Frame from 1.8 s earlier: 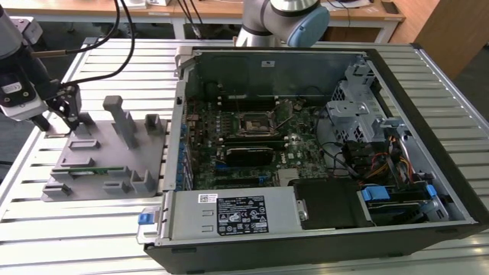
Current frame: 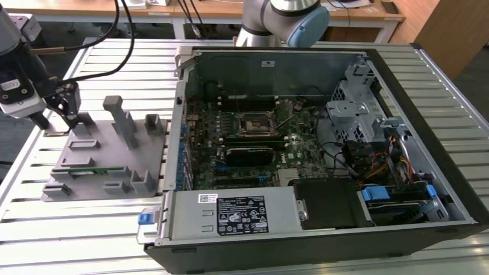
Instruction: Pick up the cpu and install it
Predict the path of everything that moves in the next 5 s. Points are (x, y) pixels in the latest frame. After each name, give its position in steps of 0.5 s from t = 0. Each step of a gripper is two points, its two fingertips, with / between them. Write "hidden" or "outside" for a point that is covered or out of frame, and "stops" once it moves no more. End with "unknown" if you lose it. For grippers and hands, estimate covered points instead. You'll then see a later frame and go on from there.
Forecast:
square silver CPU: (58, 126) (58, 126) (58, 125) (57, 125) (57, 124) (56, 122) (54, 119) (52, 116) (50, 113) (48, 110) (47, 108)
gripper: (74, 127)/(50, 128) (74, 126)/(49, 127) (74, 126)/(49, 126) (73, 125)/(49, 126) (73, 125)/(49, 125) (73, 124)/(48, 124) (71, 121)/(46, 121) (69, 117)/(44, 118) (68, 114)/(42, 115) (66, 111)/(40, 112) (65, 109)/(39, 110)

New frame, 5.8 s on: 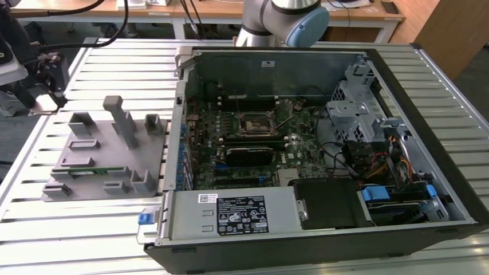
square silver CPU: (45, 105) (43, 103) (41, 100) (39, 96) (36, 91) (33, 86) (29, 81) (26, 75) (23, 69) (25, 66) (29, 65)
gripper: (64, 107)/(37, 107) (62, 104)/(36, 105) (61, 102)/(34, 102) (59, 98)/(32, 98) (57, 93)/(29, 93) (54, 88)/(26, 88) (52, 82)/(23, 83) (49, 77)/(20, 77) (47, 72)/(18, 72) (46, 68)/(17, 68) (53, 68)/(23, 67)

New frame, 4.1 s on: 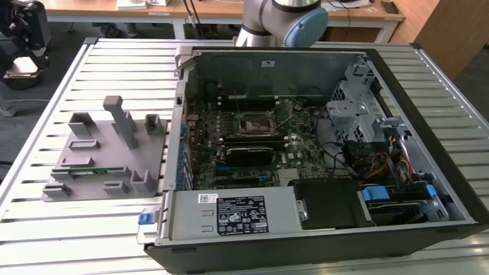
square silver CPU: (22, 68) (25, 66) (30, 65) (35, 65) (38, 64) (41, 64) (44, 63) (48, 63) (51, 63) (54, 63) (58, 63)
gripper: (46, 70)/(17, 70) (48, 68)/(18, 68) (54, 67)/(24, 67) (58, 67)/(29, 67) (62, 67)/(32, 67) (64, 67)/(35, 67) (67, 67)/(38, 66) (70, 66)/(41, 66) (73, 66)/(44, 66) (76, 66)/(47, 66) (79, 66)/(51, 66)

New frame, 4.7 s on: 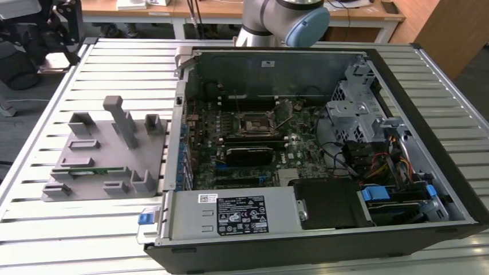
square silver CPU: (56, 63) (60, 62) (65, 62) (69, 62) (74, 62) (80, 62) (87, 62) (92, 61) (98, 61) (103, 61) (108, 61)
gripper: (77, 66)/(48, 66) (81, 66)/(52, 66) (84, 65)/(56, 65) (89, 65)/(60, 65) (95, 65)/(67, 65) (101, 65)/(73, 65) (107, 65)/(79, 65) (112, 65)/(84, 65) (118, 65)/(90, 65) (123, 65)/(95, 65) (128, 65)/(100, 65)

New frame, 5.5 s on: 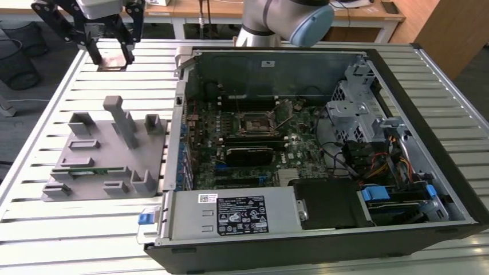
square silver CPU: (112, 61) (119, 61) (126, 61) (132, 61) (138, 61) (143, 61) (149, 61) (157, 61) (165, 62) (171, 62) (177, 63)
gripper: (131, 65)/(104, 65) (138, 65)/(111, 65) (144, 65)/(117, 65) (149, 65)/(123, 65) (155, 65)/(128, 65) (160, 65)/(134, 65) (166, 65)/(140, 65) (174, 65)/(148, 65) (181, 66)/(155, 66) (188, 67)/(162, 67) (193, 68)/(167, 67)

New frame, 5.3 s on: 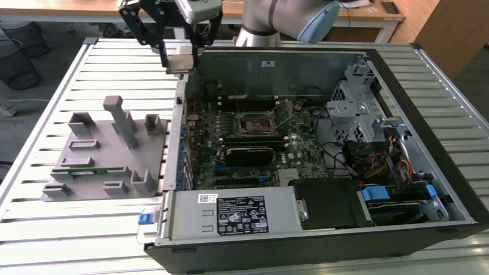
square silver CPU: (180, 63) (183, 63) (186, 63) (188, 63) (190, 63) (193, 64) (194, 64) (196, 64) (198, 64) stops
gripper: (195, 68)/(170, 68) (198, 68)/(173, 68) (201, 68)/(175, 68) (203, 68)/(178, 68) (205, 68)/(180, 68) (207, 68)/(182, 68) (209, 68)/(183, 68) (210, 69)/(185, 68) (212, 69)/(186, 69) stops

